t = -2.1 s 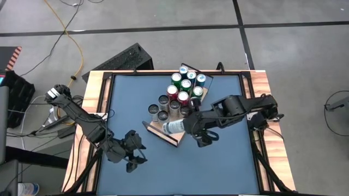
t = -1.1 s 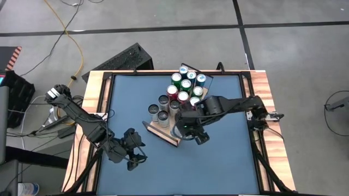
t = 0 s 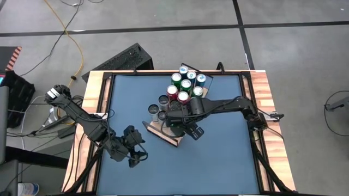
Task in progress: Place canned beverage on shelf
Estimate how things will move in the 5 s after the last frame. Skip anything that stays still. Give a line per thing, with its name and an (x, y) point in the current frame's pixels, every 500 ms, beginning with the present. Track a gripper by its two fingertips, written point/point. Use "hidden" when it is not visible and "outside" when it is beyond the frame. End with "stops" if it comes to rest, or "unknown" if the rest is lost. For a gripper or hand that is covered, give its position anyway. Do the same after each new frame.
robot's right gripper: (186, 128)/(180, 121) (184, 127)/(178, 120) (185, 129)/(178, 121) (185, 130)/(179, 122) (184, 127)/(178, 118) (185, 134)/(179, 125) (186, 134)/(178, 123) (185, 131)/(178, 120) (177, 133)/(171, 121) (169, 129)/(168, 129) (168, 128)/(168, 128)

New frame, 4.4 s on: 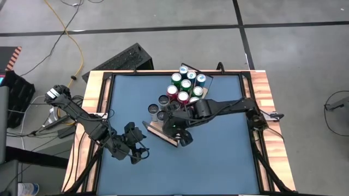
robot's left gripper: (147, 138)/(150, 149) (147, 138)/(150, 149) (147, 138)/(149, 149) (147, 135)/(150, 146) (154, 137)/(154, 138) (163, 138)/(163, 138) (168, 138)/(168, 138) (169, 133)/(169, 133) (169, 130)/(169, 130) (169, 131)/(169, 131) (166, 134)/(166, 134)
robot's right gripper: (169, 129)/(169, 128) (168, 128)/(168, 128) (174, 128)/(173, 128) (177, 125)/(177, 125) (176, 124)/(176, 124) (174, 124)/(174, 124) (174, 126)/(174, 126) (176, 125)/(176, 125) (177, 128)/(177, 128) (184, 125)/(184, 125) (184, 135)/(184, 135)

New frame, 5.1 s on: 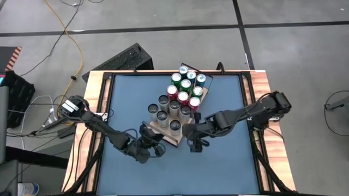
silver beverage can: (175, 128) (174, 126) (172, 124) stops
robot's left gripper: (164, 133)/(164, 133) (162, 128)/(162, 128) (164, 136)/(164, 136) (162, 136)/(162, 136) (162, 135)/(162, 135) (155, 135)/(155, 135) (120, 110)/(120, 110) (105, 105)/(105, 105) (112, 114)/(112, 114) (122, 125)/(122, 125) (131, 125)/(131, 125)
robot's right gripper: (184, 134)/(184, 134) (184, 136)/(184, 136) (176, 132)/(176, 132) (173, 128)/(173, 128) (174, 131)/(174, 131) (179, 123)/(179, 123) (208, 108)/(208, 108) (219, 107)/(219, 107) (227, 108)/(227, 108) (226, 113)/(226, 113) (220, 115)/(220, 115)

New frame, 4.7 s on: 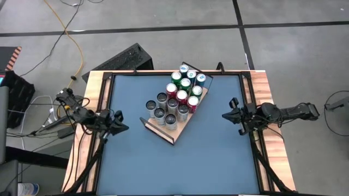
robot's left gripper: (128, 128)/(128, 128) (131, 125)/(131, 125) (124, 145)/(124, 145) (127, 144)/(127, 144) stops
robot's right gripper: (224, 115)/(224, 115) (218, 117)/(218, 117) (216, 120)/(216, 120) stops

